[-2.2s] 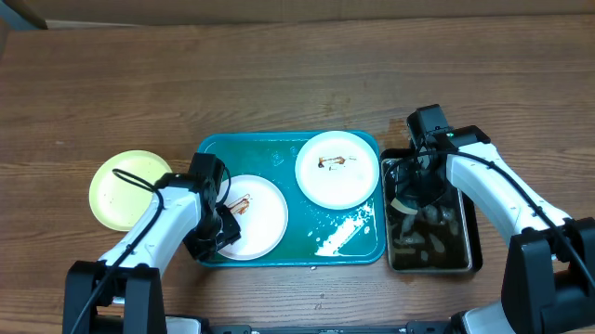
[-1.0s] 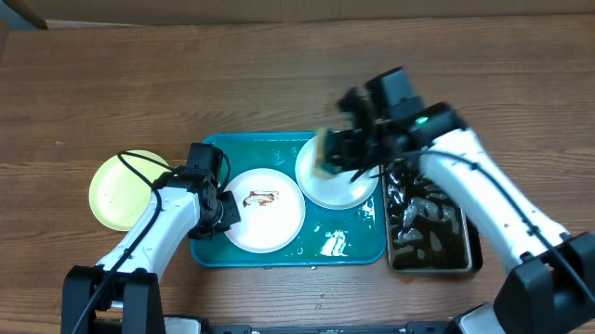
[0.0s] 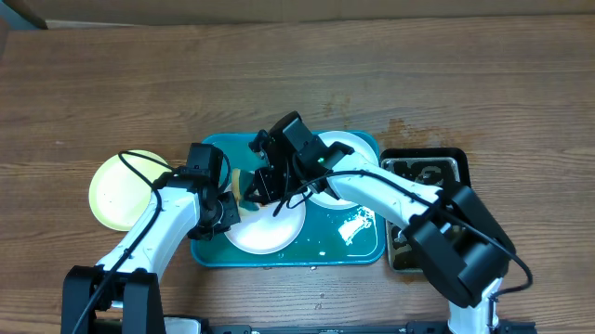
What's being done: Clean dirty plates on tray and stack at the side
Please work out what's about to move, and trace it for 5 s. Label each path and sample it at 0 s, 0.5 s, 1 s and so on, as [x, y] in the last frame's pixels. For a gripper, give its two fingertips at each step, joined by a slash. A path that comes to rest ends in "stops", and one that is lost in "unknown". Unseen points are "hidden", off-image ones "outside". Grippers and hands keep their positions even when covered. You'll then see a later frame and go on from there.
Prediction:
pinkish white plate: [263, 212] [263, 212] [263, 212] [263, 212] [263, 215] [263, 217] [264, 218] [263, 217] [256, 211] [228, 192] [222, 177]
yellow-green sponge: [244, 190] [240, 196] [237, 199] [238, 202] [242, 204] [254, 203] [273, 197] [289, 188] [336, 181] [402, 173] [412, 183]
robot's left gripper: [221, 224]/[221, 224] [221, 224]/[221, 224] [221, 225]/[221, 225] [221, 225]/[221, 225] [221, 226]/[221, 226] [221, 233]/[221, 232] [221, 232]/[221, 232] [221, 232]/[221, 232] [214, 229]/[214, 229] [188, 199]/[188, 199] [178, 177]/[178, 177]
robot's right gripper: [250, 197]/[250, 197] [245, 206]/[245, 206] [243, 206]/[243, 206] [240, 210]/[240, 210] [241, 210]/[241, 210] [263, 210]/[263, 210] [287, 204]/[287, 204] [293, 184]/[293, 184] [335, 179]/[335, 179] [411, 169]/[411, 169] [424, 180]/[424, 180]

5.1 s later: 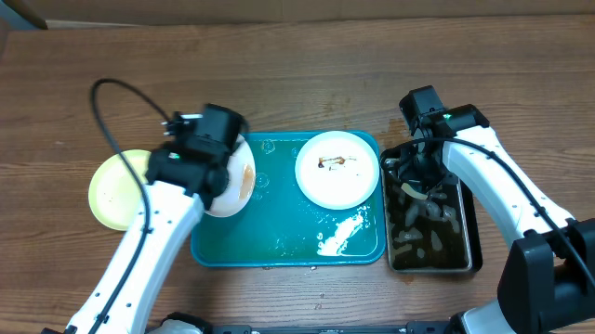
pinkish white plate: [221, 174] [223, 163] [224, 152] [214, 148] [162, 166] [128, 172] [126, 184] [127, 191] stops
robot's left gripper: [182, 173]/[182, 173] [197, 155]/[197, 155] [194, 153]/[194, 153] [183, 159]/[183, 159] [112, 184]/[112, 184] [84, 196]/[85, 196] [88, 198]/[88, 197] [88, 205]/[108, 183] [196, 165]/[222, 154] [279, 182]/[308, 177] [294, 196]/[318, 188]

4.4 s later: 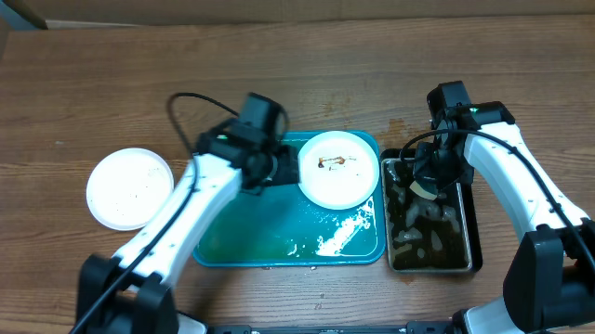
white plate: [337, 170] [337, 170] [332, 175] [311, 182] [300, 186] [300, 187] [300, 187] [300, 187] [300, 187] [302, 188] [306, 190]
yellow-green sponge: [424, 185] [424, 185] [421, 186] [413, 196] [403, 198] [398, 201] [402, 200] [406, 199] [403, 200] [395, 196] [388, 182]
black water tub: [430, 211] [430, 211] [430, 211] [430, 211] [429, 212] [424, 228] [430, 227] [438, 225] [439, 222] [432, 223] [435, 226]
robot's left gripper: [270, 176]/[298, 171] [294, 193]/[319, 185] [293, 201]/[307, 196] [263, 195]/[264, 194] stops
robot's right gripper: [433, 181]/[433, 181] [432, 180]/[433, 180] [431, 180]/[431, 180] [416, 189]/[416, 189] [417, 204]/[417, 204] [393, 215]/[393, 215] [420, 203]/[420, 203] [403, 218]/[403, 218] [404, 198]/[404, 198] [398, 213]/[399, 213] [401, 193]/[401, 193]

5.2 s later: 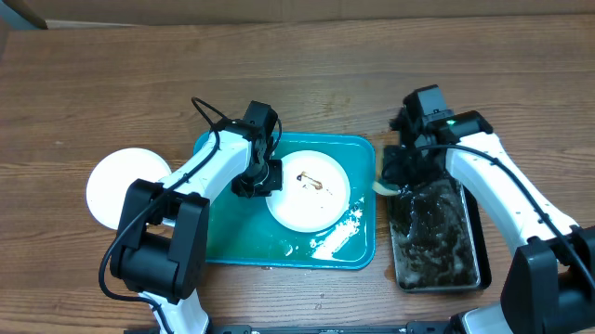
white plate: [308, 191] [315, 195] [318, 198] [319, 198] [319, 199] [318, 199] [302, 194] [271, 188] [251, 186] [244, 176] [264, 167]
yellow-green sponge: [385, 176] [312, 168] [297, 180] [324, 188] [346, 190] [357, 184] [392, 187] [423, 202] stops
robot's left gripper: [267, 193]/[267, 193] [274, 195]/[274, 195] [277, 196]/[277, 196] [278, 198]/[278, 198] [277, 198]/[277, 198] [275, 200]/[275, 200] [261, 194]/[261, 194] [232, 184]/[232, 184] [209, 174]/[209, 174] [205, 169]/[205, 169] [228, 152]/[228, 152]
robot's right gripper: [386, 177]/[387, 177] [316, 173]/[316, 173] [301, 185]/[301, 185] [320, 195]/[320, 195] [352, 197]/[352, 197] [364, 183]/[364, 183] [416, 178]/[419, 178] [442, 182]/[446, 183] [430, 190]/[440, 193] [427, 193]/[437, 196] [427, 194]/[437, 198]

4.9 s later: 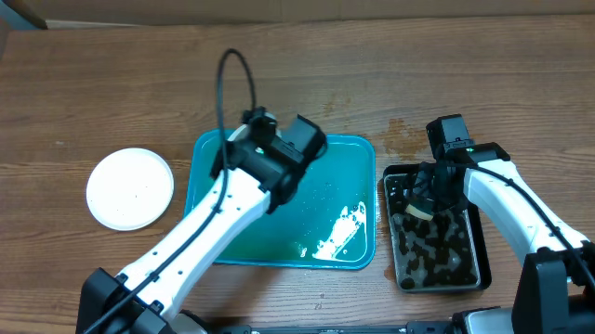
white plate: [258, 165] [288, 174] [297, 191] [305, 199] [310, 203] [311, 203] [311, 203] [311, 203] [311, 203] [315, 204] [320, 204]
yellow-green sponge: [420, 205] [420, 205] [420, 205] [418, 208] [416, 211] [414, 210] [409, 215] [415, 213] [415, 216] [396, 208] [378, 200]
black water tub: [436, 227] [436, 227] [436, 227] [436, 227] [436, 230] [435, 237] [434, 241] stops
robot's left gripper: [221, 155]/[221, 155] [248, 160]/[248, 161] [266, 176]/[266, 176] [271, 181]/[271, 181] [274, 182]/[274, 182] [274, 182]/[275, 183] [274, 182]/[275, 183] [274, 182]/[275, 183] [275, 182]/[275, 183] [275, 182]/[275, 183] [281, 184]/[281, 184]
robot's right gripper: [427, 194]/[437, 197] [427, 196]/[438, 199] [424, 197]/[439, 201] [422, 198]/[436, 202] [423, 211]/[423, 212] [417, 219]/[423, 220] [419, 219]/[427, 221] [412, 200]/[425, 204] [417, 209]/[419, 210] [422, 209]/[422, 209] [385, 196]/[385, 197]

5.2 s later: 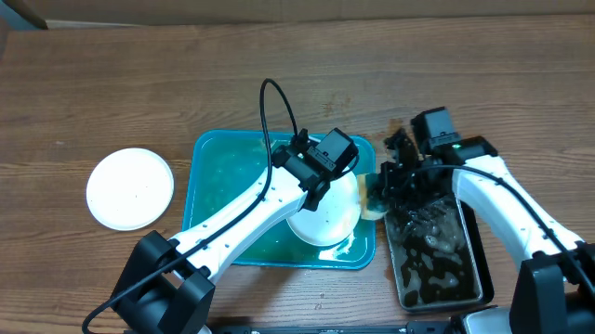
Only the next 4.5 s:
white plate: [322, 204] [324, 209] [327, 212] [327, 214] [324, 215] [319, 213] [297, 204] [275, 194] [254, 182] [239, 165]
yellow-green sponge: [371, 197] [353, 198] [348, 203] [349, 205] [354, 200] [361, 192] [397, 200] [424, 202] [408, 184] [408, 196]
black water tub: [437, 245] [437, 245] [437, 245] [437, 245] [437, 245] [436, 245] [435, 244] [434, 240] [430, 218] [430, 213]
robot's left gripper: [284, 186]/[284, 186] [278, 202]/[278, 202] [284, 209]/[285, 209] [283, 215]/[283, 215] [281, 217]/[281, 217] [274, 217]/[274, 217] [258, 220]/[259, 220] [234, 192]/[234, 192] [216, 181]/[216, 181] [206, 159]/[206, 159]
robot's right gripper: [371, 196]/[371, 196] [350, 198]/[351, 198] [351, 207]/[351, 207] [350, 208]/[350, 208] [354, 207]/[355, 207] [363, 185]/[363, 185] [416, 181]/[416, 181] [426, 201]/[426, 201] [411, 178]/[411, 178] [409, 190]/[409, 190]

